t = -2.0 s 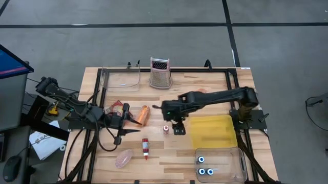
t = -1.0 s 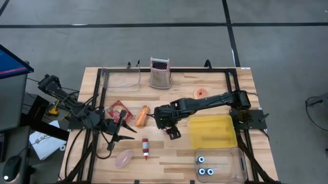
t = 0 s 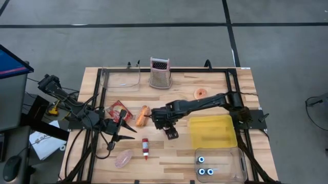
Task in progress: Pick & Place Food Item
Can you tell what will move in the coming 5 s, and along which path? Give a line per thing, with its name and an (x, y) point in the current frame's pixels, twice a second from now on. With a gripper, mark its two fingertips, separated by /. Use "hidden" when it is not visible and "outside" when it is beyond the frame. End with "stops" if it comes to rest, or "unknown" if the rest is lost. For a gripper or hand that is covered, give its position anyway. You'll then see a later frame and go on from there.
small red bottle: (166, 130) (166, 130) (166, 130) hidden hidden hidden hidden (211, 137) (219, 148) (231, 167) (231, 168)
robot's right gripper: (166, 131)/(164, 123) (166, 131)/(164, 123) (166, 132)/(164, 124) (166, 131)/(165, 126) (168, 130)/(167, 127) (173, 125)/(172, 122) (187, 122)/(187, 118) (207, 130)/(207, 126) (223, 148)/(224, 144) (232, 166)/(234, 162) (230, 168)/(232, 165)

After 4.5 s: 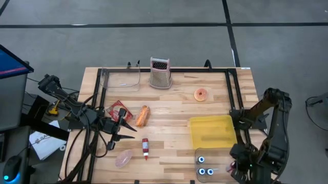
robot's left gripper: (137, 132)/(135, 138) (137, 132)/(135, 138) (137, 132)/(135, 138) (137, 132)/(135, 137) (137, 132)/(135, 137) (137, 131)/(135, 137) (141, 128)/(139, 134) (142, 129)/(141, 134) (147, 150)/(144, 154) (148, 155)/(143, 159) (150, 155)/(146, 159)
robot's right gripper: (232, 166)/(234, 162) (230, 168)/(232, 165) (231, 169)/(233, 165) (231, 170)/(234, 165) (231, 169)/(234, 163) (219, 154)/(222, 147) (185, 150)/(187, 142) (180, 151)/(181, 143) (179, 153)/(180, 144) (181, 155)/(181, 146) (181, 156)/(182, 147)

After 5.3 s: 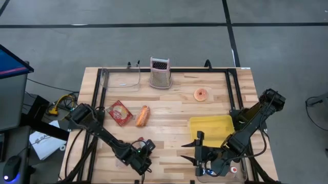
small red bottle: (144, 146) (160, 143) (164, 139) hidden hidden hidden hidden hidden (167, 138) (170, 141) (171, 142)
robot's left gripper: (152, 152)/(150, 154) (167, 148)/(167, 148) (164, 145)/(164, 146) (175, 144)/(172, 150) (173, 137)/(171, 143) (171, 139)/(168, 144) (172, 141)/(171, 144) (180, 142)/(178, 146) (160, 131)/(160, 135) (171, 138)/(171, 142) (174, 140)/(174, 144)
robot's right gripper: (181, 156)/(182, 147) (181, 156)/(182, 147) (185, 159)/(185, 150) (185, 158)/(185, 149) (188, 162)/(189, 153) (188, 162)/(189, 153) (188, 161)/(189, 153) (192, 164)/(192, 155) (193, 163)/(194, 154) (189, 159)/(190, 150) (188, 159)/(189, 150)

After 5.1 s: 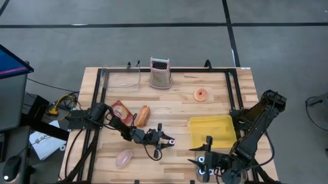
robot's left gripper: (174, 140)/(174, 144) (174, 137)/(174, 141) (174, 139)/(173, 144) (172, 136)/(172, 143) (163, 123)/(162, 133) (138, 118)/(136, 129) (135, 125)/(133, 137) (133, 127)/(131, 139) stops
robot's right gripper: (188, 159)/(189, 150) (186, 156)/(187, 148) (185, 157)/(186, 148) (185, 156)/(186, 148) (183, 156)/(184, 148) (172, 147)/(171, 140) (171, 145)/(170, 138) (169, 145)/(168, 138) (167, 146)/(165, 139) (167, 147)/(166, 141) (169, 145)/(168, 141)

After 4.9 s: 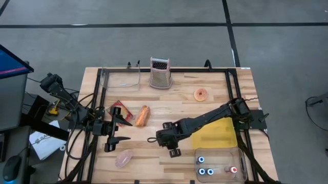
robot's left gripper: (132, 126)/(131, 138) (132, 126)/(131, 138) (132, 126)/(130, 138) (132, 126)/(130, 138) (132, 126)/(130, 138) (132, 126)/(130, 137) (132, 126)/(130, 137) (132, 126)/(130, 137) (132, 126)/(130, 137) (136, 125)/(135, 136) (137, 122)/(137, 132)
robot's right gripper: (167, 146)/(166, 142) (180, 145)/(179, 141) (207, 145)/(208, 140) (222, 156)/(224, 152) (221, 162)/(222, 158) (220, 160)/(222, 156) (220, 161)/(221, 156) (219, 164)/(222, 157) (211, 153)/(213, 146) (197, 119)/(201, 114) (193, 93)/(198, 89)

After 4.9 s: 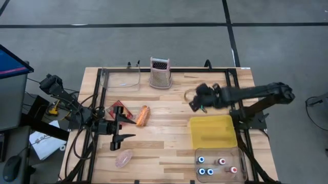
pink donut: hidden hidden (201, 95) (201, 95) (201, 95) (201, 94) (201, 94) (200, 94) (198, 91) (193, 91) (184, 94)
robot's left gripper: (137, 124)/(136, 134) (134, 112)/(137, 122) (139, 99)/(142, 108) (141, 100)/(143, 109) (141, 101)/(143, 111) (141, 102)/(143, 111) (141, 102)/(143, 111) (141, 102)/(143, 111) (141, 102)/(143, 111) (151, 91)/(153, 100) (173, 87)/(175, 98)
robot's right gripper: (196, 96)/(201, 92) (199, 85)/(204, 83) (204, 80)/(209, 77) (203, 87)/(209, 82) (201, 91)/(208, 87) (201, 92)/(207, 88) (201, 95)/(206, 90) (202, 93)/(205, 91) (200, 87)/(202, 86) (196, 88)/(198, 85) (185, 93)/(187, 89)

